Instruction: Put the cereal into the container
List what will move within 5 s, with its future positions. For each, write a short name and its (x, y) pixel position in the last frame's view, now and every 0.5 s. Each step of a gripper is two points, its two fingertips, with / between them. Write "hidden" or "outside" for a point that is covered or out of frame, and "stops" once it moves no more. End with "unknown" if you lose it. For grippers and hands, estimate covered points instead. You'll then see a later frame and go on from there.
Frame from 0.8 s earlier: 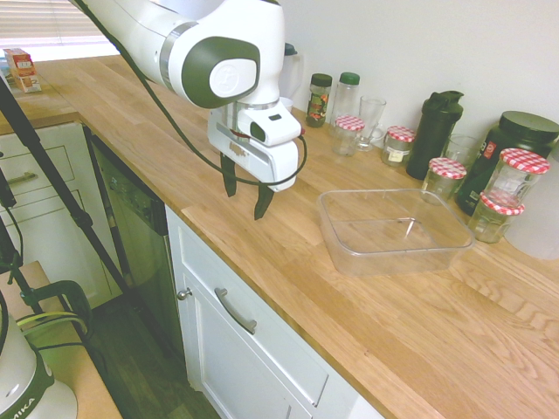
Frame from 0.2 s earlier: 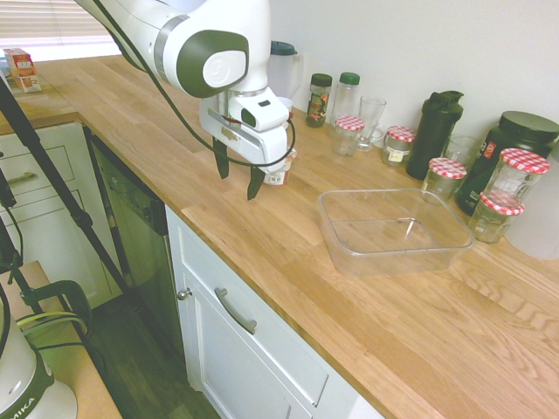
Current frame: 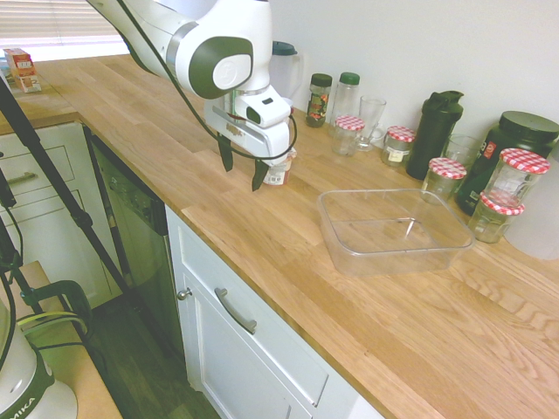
small cereal cup: (277, 164) (280, 162) (284, 161) (292, 161) (297, 161) (301, 161) (304, 161) (342, 173) (381, 184) (403, 196) (394, 209)
robot gripper: (229, 170)/(254, 190) (248, 164)/(274, 179) (263, 161)/(288, 174) (273, 159)/(297, 172) (280, 161)/(305, 173) (288, 162)/(312, 174) (290, 162)/(309, 172) (326, 171)/(346, 184) (362, 179)/(383, 197) (383, 189)/(404, 210) (375, 202)/(395, 224)

